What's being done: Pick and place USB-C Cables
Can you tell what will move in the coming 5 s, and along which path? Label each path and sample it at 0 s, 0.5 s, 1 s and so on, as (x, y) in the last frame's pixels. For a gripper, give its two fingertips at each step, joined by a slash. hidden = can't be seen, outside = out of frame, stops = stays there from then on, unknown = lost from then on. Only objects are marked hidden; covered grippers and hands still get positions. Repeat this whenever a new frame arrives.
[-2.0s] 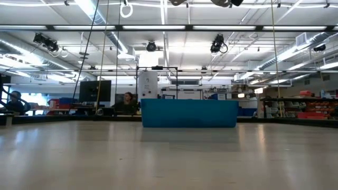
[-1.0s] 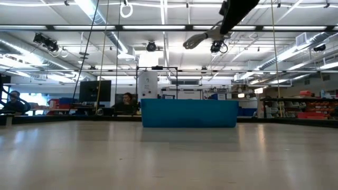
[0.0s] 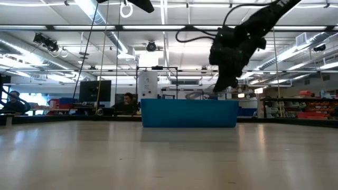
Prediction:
blue plastic bin: (190, 113) (190, 113) (188, 113) (186, 113) (184, 113) (184, 113) (184, 113) (184, 113) (184, 113) (184, 113) (178, 113)
robot's left gripper: (152, 10)/outside (157, 18)/(168, 5) (157, 18)/(169, 5) (158, 18)/(170, 5) (159, 17)/(172, 3) stops
robot's right gripper: (214, 91)/(214, 92) (209, 92)/(209, 92) (201, 109)/(201, 110) (196, 101)/(196, 102) (201, 106)/(201, 107) (202, 106)/(202, 108) (194, 87)/(194, 90) (180, 73)/(180, 73) (182, 102)/(182, 102) (186, 107)/(186, 107) (187, 109)/(187, 109)

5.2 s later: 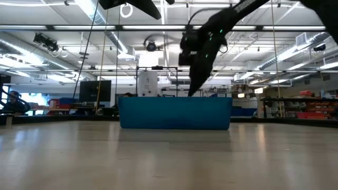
robot's left gripper: (160, 17)/(172, 2) (105, 34)/(110, 32) (71, 21)/(71, 21) (50, 50)/(50, 50) (49, 65)/(49, 65) (53, 65)/(53, 64) (56, 60)/(56, 59) (57, 59)/(57, 59) (58, 58)/(58, 58) (55, 60)/(55, 60) (67, 65)/(67, 65)
robot's right gripper: (190, 96)/(190, 96) (206, 23)/(206, 23) (190, 23)/(190, 23) (166, 69)/(166, 69) (167, 90)/(167, 90) (166, 110)/(166, 110) (158, 111)/(158, 111) (154, 100)/(154, 100) (161, 73)/(161, 73) (175, 17)/(175, 17) (186, 19)/(186, 19)

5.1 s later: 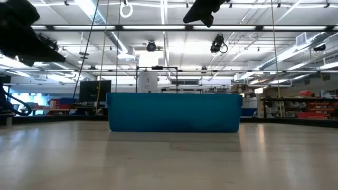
robot's left gripper: (65, 59)/(65, 59) (62, 41)/(62, 40) (49, 2)/(48, 1) (74, 20)/(73, 19) (81, 23)/(80, 22) (80, 23)/(79, 22) (80, 25)/(79, 24) (80, 27)/(79, 26) (80, 27)/(79, 26) (84, 33)/(83, 32) (84, 42)/(83, 41)
robot's right gripper: (185, 21)/(185, 21) (181, 18)/(181, 18) (175, 26)/(175, 26) (168, 52)/(168, 52) (189, 88)/(189, 88) (183, 101)/(183, 101) (173, 71)/(173, 71) outside (242, 14)/(242, 14) (258, 29)/(258, 29) (263, 51)/(263, 51)

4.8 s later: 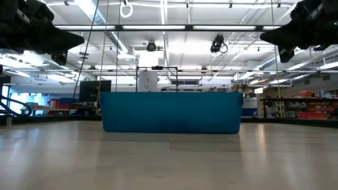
robot's left gripper: (83, 40)/(83, 39) (88, 47)/(87, 46) stops
robot's right gripper: (260, 38)/(260, 38) (262, 59)/(262, 59) (261, 56)/(261, 56) (264, 55)/(264, 56) (269, 56)/(268, 57) (258, 48)/(257, 49) (221, 55)/(221, 56) (175, 59)/(175, 60) (156, 82)/(156, 82) (150, 97)/(150, 97) (151, 99)/(151, 99)

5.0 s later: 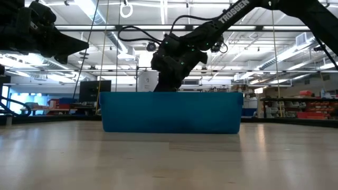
robot's left gripper: (88, 48)/(88, 48) (88, 48)/(88, 48) (88, 48)/(87, 48) (87, 48)/(86, 47) (87, 48)/(86, 47) (87, 48)/(86, 47) (87, 48)/(86, 47) (87, 48)/(86, 47) (87, 48)/(86, 47) (87, 42)/(87, 42) (88, 40)/(87, 39)
robot's right gripper: (151, 99)/(151, 99) (151, 100)/(151, 100) (145, 47)/(145, 48) outside outside (264, 18)/(263, 19) (271, 33)/(270, 33) (269, 58)/(268, 58) stops

